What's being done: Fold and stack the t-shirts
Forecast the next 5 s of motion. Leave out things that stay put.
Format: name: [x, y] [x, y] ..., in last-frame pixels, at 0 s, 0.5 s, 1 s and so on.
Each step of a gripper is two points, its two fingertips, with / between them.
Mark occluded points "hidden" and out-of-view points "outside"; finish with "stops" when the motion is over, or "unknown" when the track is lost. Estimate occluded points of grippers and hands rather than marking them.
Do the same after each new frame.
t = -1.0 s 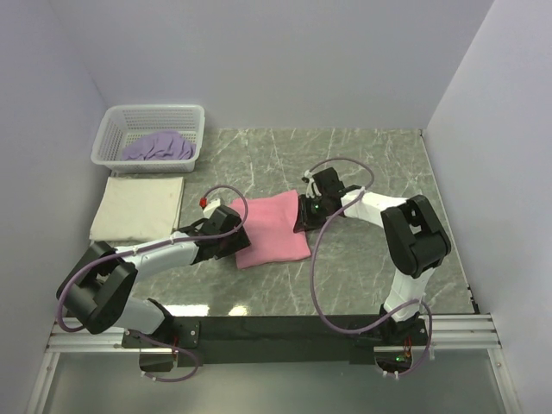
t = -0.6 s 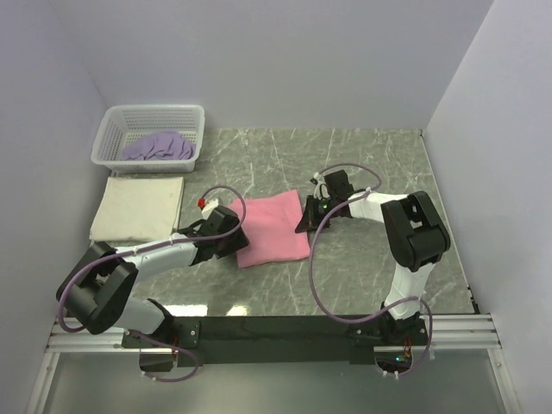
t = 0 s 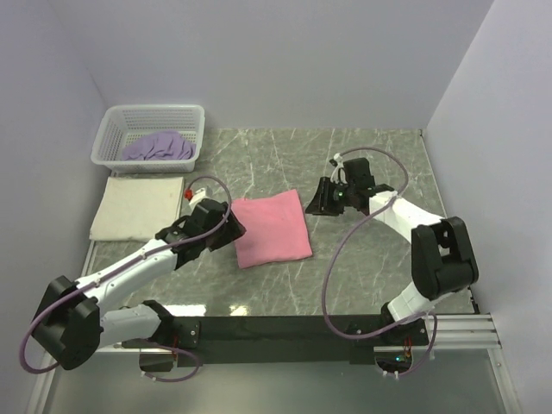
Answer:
folded pink t-shirt: [270, 229] [270, 229] [270, 229] [270, 229] [270, 229] [270, 229] [270, 229] [270, 229] [270, 229] [265, 229] [257, 229]
robot's left gripper: [227, 238]/[244, 229] [236, 245]/[245, 240] [212, 232]/[235, 217] [189, 253]/[209, 234] [190, 254]/[210, 235] [196, 255]/[215, 236] [198, 255]/[216, 235] [198, 255]/[217, 235] [219, 252]/[236, 232] [246, 242]/[260, 222] [248, 236]/[249, 236]
robot's right gripper: [306, 211]/[311, 213] [300, 230]/[303, 231] [291, 219]/[301, 219] [241, 270]/[251, 258] [248, 271]/[255, 260] [254, 264]/[254, 264] [243, 268]/[249, 257] [247, 264]/[247, 264] [247, 255]/[247, 255] [245, 259]/[245, 259] [243, 259]/[244, 257]

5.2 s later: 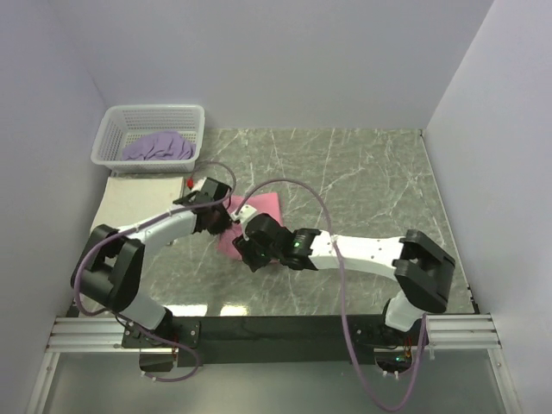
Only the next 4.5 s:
folded pink t-shirt: [254, 229] [198, 217] [171, 215] [154, 213] [145, 215] [139, 217] stops
robot's left gripper: [228, 227]/[229, 226] [176, 204]/[177, 204] [147, 200]/[148, 200] [125, 200]/[127, 200] [104, 212]/[125, 205] [120, 202]/[144, 189] [136, 205]/[160, 189] [81, 261]/[108, 239] [60, 271]/[87, 248] [61, 272]/[85, 249]
robot's right gripper: [244, 259]/[255, 249] [277, 256]/[293, 245] [287, 258]/[304, 246] [289, 259]/[304, 248] [289, 262]/[305, 250] [305, 243]/[323, 236] [365, 211]/[394, 219] [419, 210]/[446, 221] [419, 220]/[447, 228] [413, 218]/[440, 226]

